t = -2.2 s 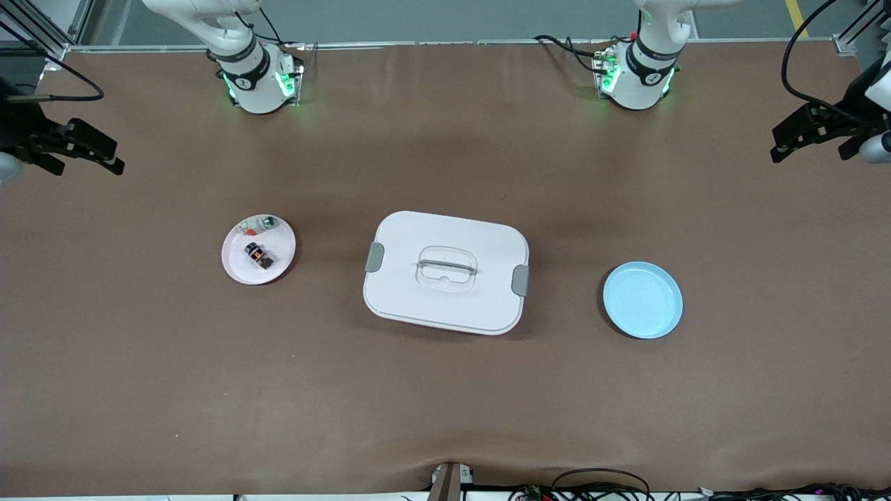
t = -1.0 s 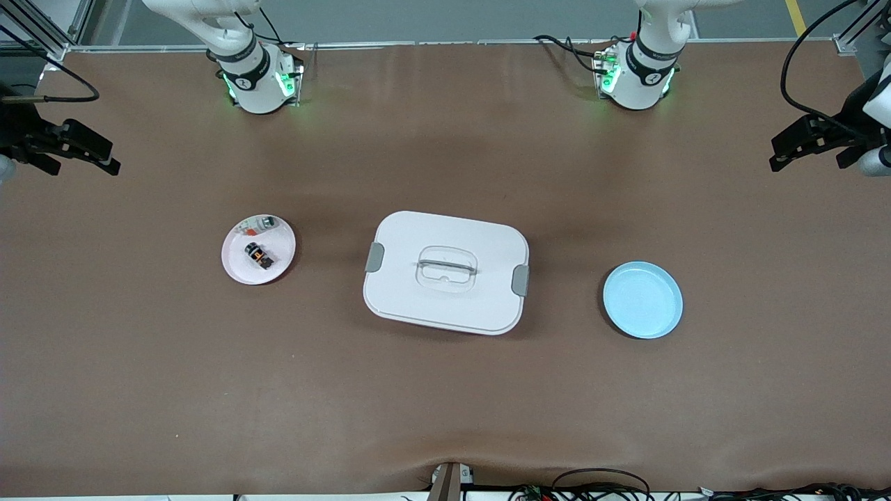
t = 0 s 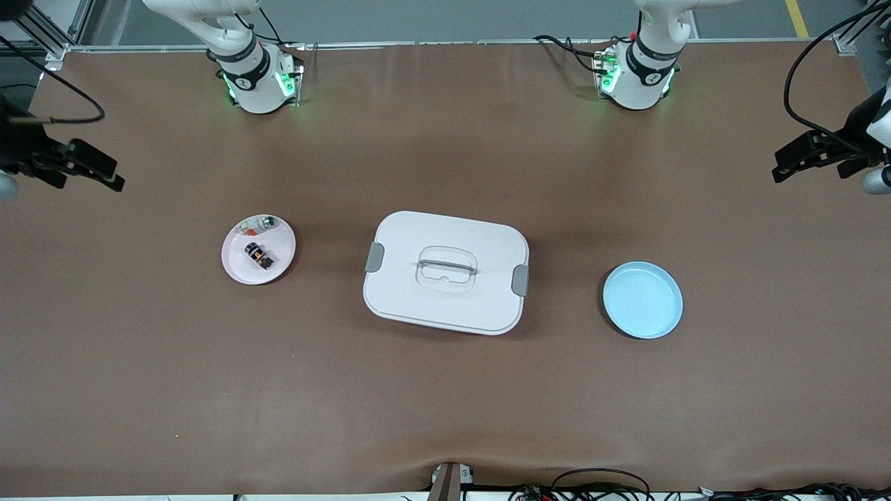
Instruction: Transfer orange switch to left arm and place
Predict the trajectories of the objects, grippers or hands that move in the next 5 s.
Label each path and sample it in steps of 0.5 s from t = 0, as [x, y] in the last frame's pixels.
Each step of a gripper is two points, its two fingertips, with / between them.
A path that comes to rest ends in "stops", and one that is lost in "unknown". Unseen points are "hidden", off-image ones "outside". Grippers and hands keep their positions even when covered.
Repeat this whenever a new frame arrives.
orange and black switch: [259, 256] [259, 256] [259, 256] [259, 256] [259, 256] [259, 256] [259, 256] [259, 256] [259, 256] [272, 250] [294, 240]
robot's left gripper: [777, 178]/[836, 174] [775, 187]/[834, 183] [769, 199]/[826, 195] [766, 225]/[822, 221] [751, 256]/[804, 253] [747, 265]/[799, 262] [745, 266]/[797, 263] [742, 267]/[794, 264] [739, 268]/[790, 265] [743, 269]/[796, 266] [753, 243]/[808, 241]
robot's right gripper: [67, 183]/[120, 186] [124, 209]/[161, 229] [150, 221]/[174, 247] [185, 232]/[207, 256] [225, 244]/[247, 266] [231, 244]/[255, 266] [240, 248]/[265, 268] [246, 248]/[272, 267] [250, 250]/[269, 265] [240, 241]/[258, 258] [273, 224]/[290, 247]

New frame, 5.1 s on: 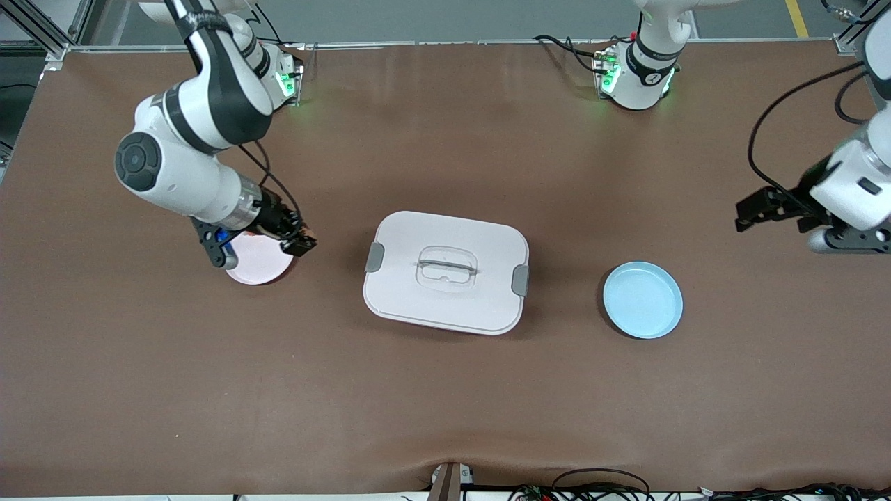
orange and black switch: [301, 237] [361, 235] [437, 245] [487, 239] [512, 233] [526, 231] [530, 232] stops
robot's left gripper: [741, 228]/[798, 229] [674, 203]/[722, 212] [612, 201]/[654, 212] [580, 215]/[617, 224] [554, 232]/[586, 240] [528, 218]/[556, 227] [518, 215]/[547, 224] [520, 219]/[540, 225] stops
robot's right gripper: [294, 220]/[310, 245] [359, 217]/[368, 247] [442, 226]/[446, 261] [496, 219]/[496, 256] [528, 205]/[524, 243] [535, 212]/[530, 250] [540, 214]/[535, 253] [541, 215]/[536, 254] [541, 216]/[536, 255] [541, 216]/[536, 255] [542, 207]/[535, 258]

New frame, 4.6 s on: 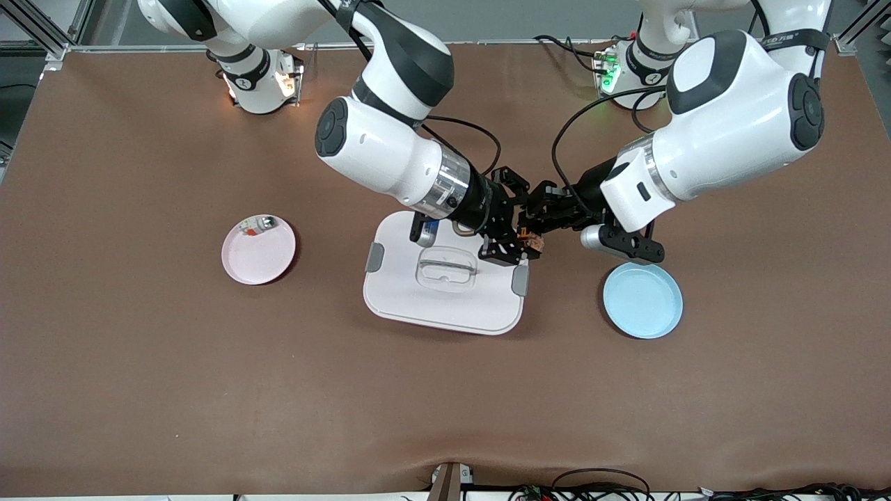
orange and black switch: [530, 234] [535, 239] [555, 249] [613, 260] [645, 267] [644, 272] [654, 279] [653, 287] [649, 294] [641, 298] [642, 298]
robot's left gripper: [521, 220]/[539, 226] [523, 222]/[541, 228] [543, 234]/[562, 241] [606, 246]/[626, 255] [647, 249]/[663, 264] [646, 258]/[657, 275] [663, 268]/[669, 286] [660, 278]/[664, 295] [655, 286]/[659, 303] [643, 289]/[647, 305] [658, 285]/[666, 314]
robot's right gripper: [541, 216]/[536, 255] [543, 207]/[535, 258] [537, 208]/[531, 260] [490, 221]/[506, 264] [402, 232]/[443, 248] [266, 234]/[314, 230] [172, 210]/[223, 206] [139, 196]/[192, 197] [111, 197]/[165, 202] [95, 195]/[151, 200] [91, 199]/[147, 204]

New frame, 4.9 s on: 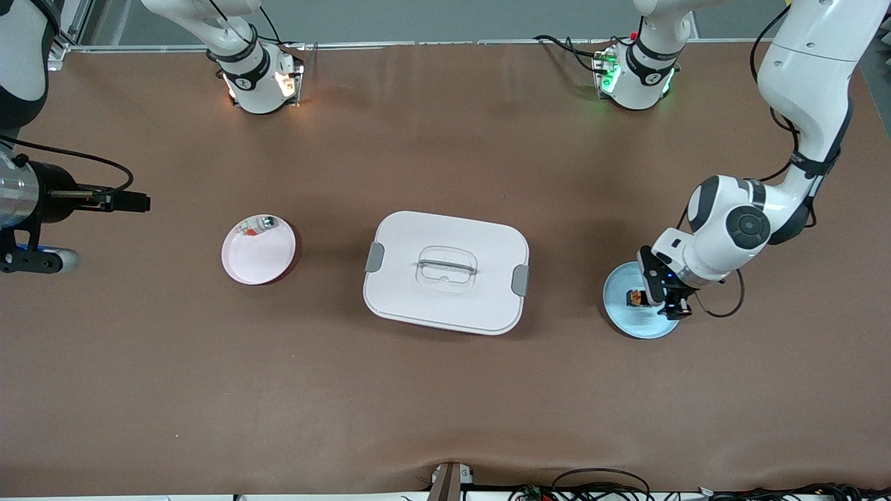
robot's left gripper: [654, 286]/[661, 312] [673, 275]/[694, 312] [693, 270]/[735, 295] [716, 254]/[769, 262] [743, 232]/[797, 225] [780, 223]/[836, 212] [777, 186]/[837, 177] [768, 174]/[827, 167] [751, 170]/[811, 168] [755, 169]/[815, 167] [759, 169]/[819, 167]
robot's right gripper: [91, 198]/[147, 203] [87, 196]/[143, 202] [74, 193]/[131, 199] [81, 188]/[136, 195] [85, 176]/[138, 183] [84, 170]/[136, 177] [82, 164]/[134, 171] stops

